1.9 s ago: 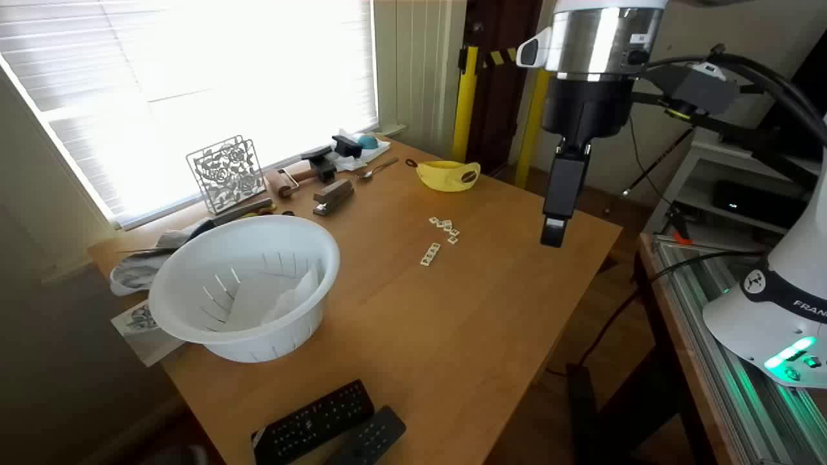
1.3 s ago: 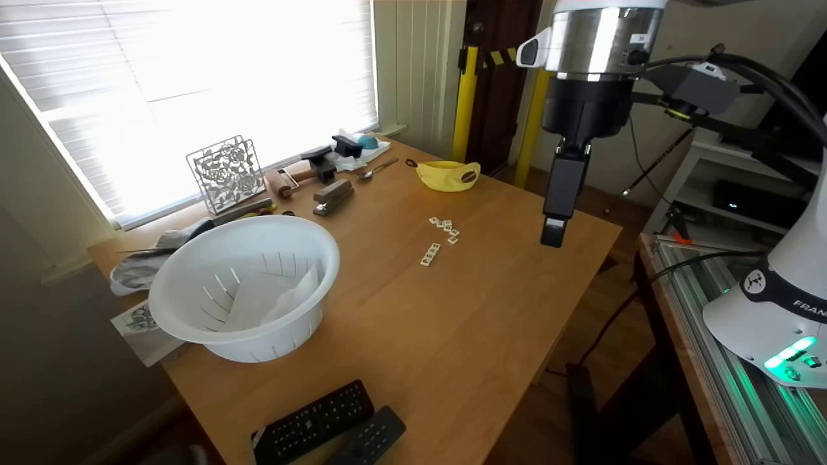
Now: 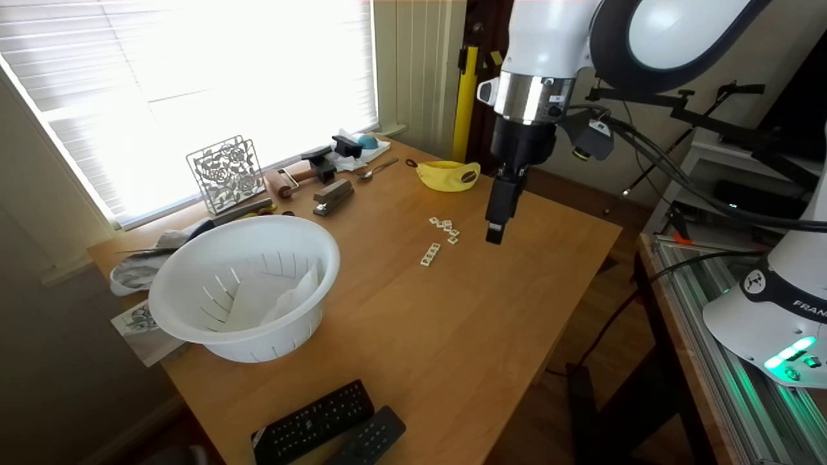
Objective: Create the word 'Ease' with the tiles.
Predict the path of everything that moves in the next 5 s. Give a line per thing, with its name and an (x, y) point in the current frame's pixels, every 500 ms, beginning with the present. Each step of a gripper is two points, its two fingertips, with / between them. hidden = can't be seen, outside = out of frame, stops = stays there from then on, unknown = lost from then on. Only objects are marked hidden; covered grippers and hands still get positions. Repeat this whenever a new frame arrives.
gripper: (506, 214)/(492, 238) (489, 213)/(478, 239) (479, 215)/(469, 240) (478, 215)/(469, 241) (471, 217)/(462, 242) (462, 223)/(455, 249) (451, 227)/(446, 253) (441, 238)/(435, 264) (429, 253)/(425, 267) (422, 264)/(422, 264) (420, 268)/(420, 268)

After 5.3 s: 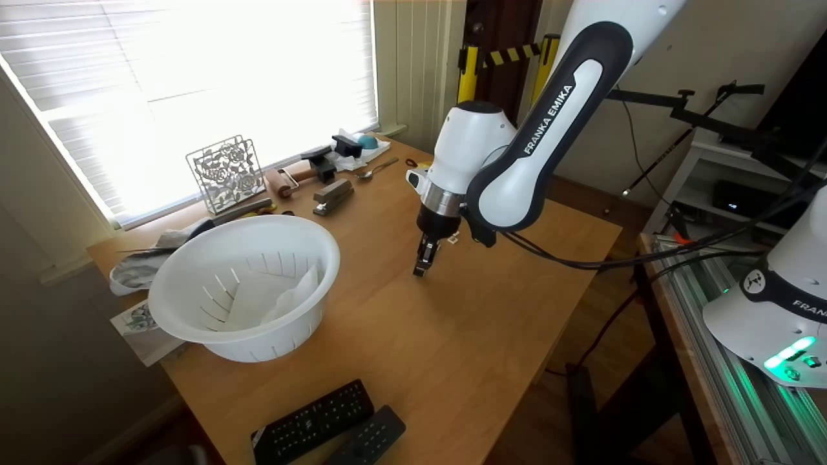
gripper: (418, 274)/(418, 274) (417, 270)/(417, 270) (416, 249)/(416, 249) (434, 237)/(434, 238) (449, 229)/(449, 230) (457, 226)/(457, 226) (461, 231)/(461, 231) (457, 234)/(458, 234) (455, 236)/(455, 236) stops

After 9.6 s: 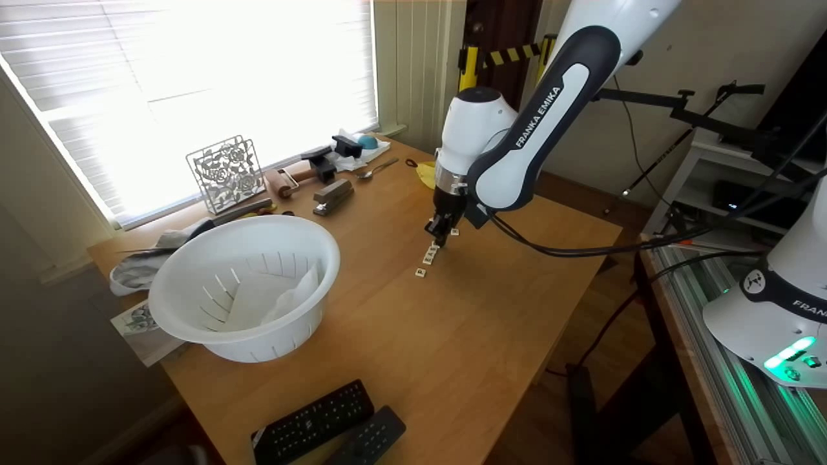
gripper: (440, 244)/(440, 244) (439, 245)/(439, 246) (438, 245)/(438, 246) (435, 242)/(435, 242) (431, 236)/(431, 236) (425, 235)/(425, 235) (422, 250)/(422, 250) (423, 264)/(423, 264) (421, 271)/(421, 271) (420, 271)/(420, 271) (429, 272)/(429, 272)

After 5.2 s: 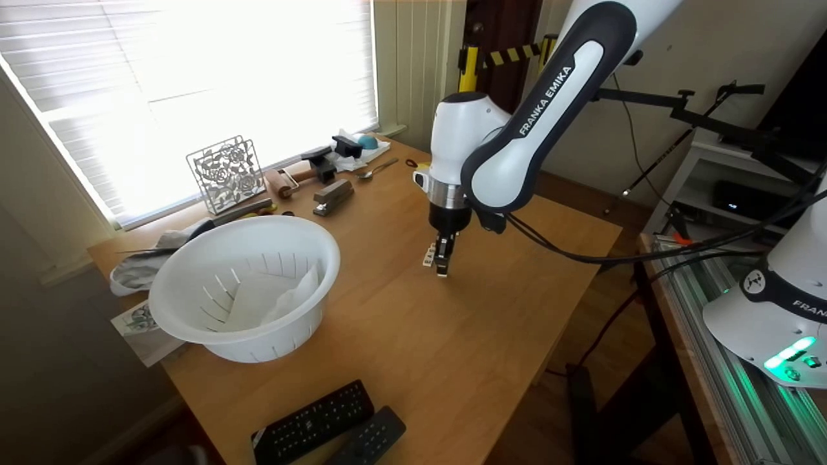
cream letter tile: (442, 274) (463, 260) (468, 252) (468, 252) (468, 252) (468, 252) (468, 252) (468, 252) (468, 252) (468, 250) (465, 240)
gripper: (441, 272)/(441, 272) (464, 257)/(464, 258) (475, 236)/(475, 236) (473, 228)/(473, 228) (454, 231)/(454, 231) (441, 243)/(441, 243) (450, 246)/(450, 246) (459, 250)/(459, 250) (465, 250)/(465, 250) (466, 247)/(466, 248) (464, 238)/(464, 239)

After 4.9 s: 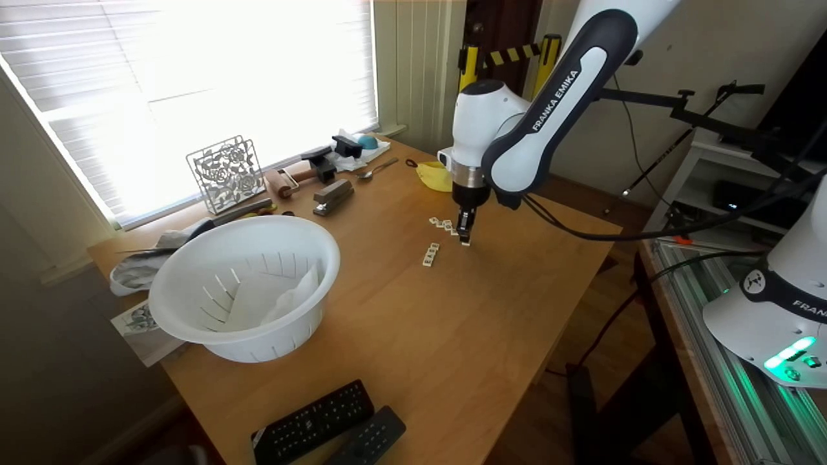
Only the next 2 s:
gripper: (464, 240)/(464, 241) (463, 230)/(463, 230) (459, 230)/(458, 230) (446, 226)/(446, 227) (440, 231)/(437, 238)

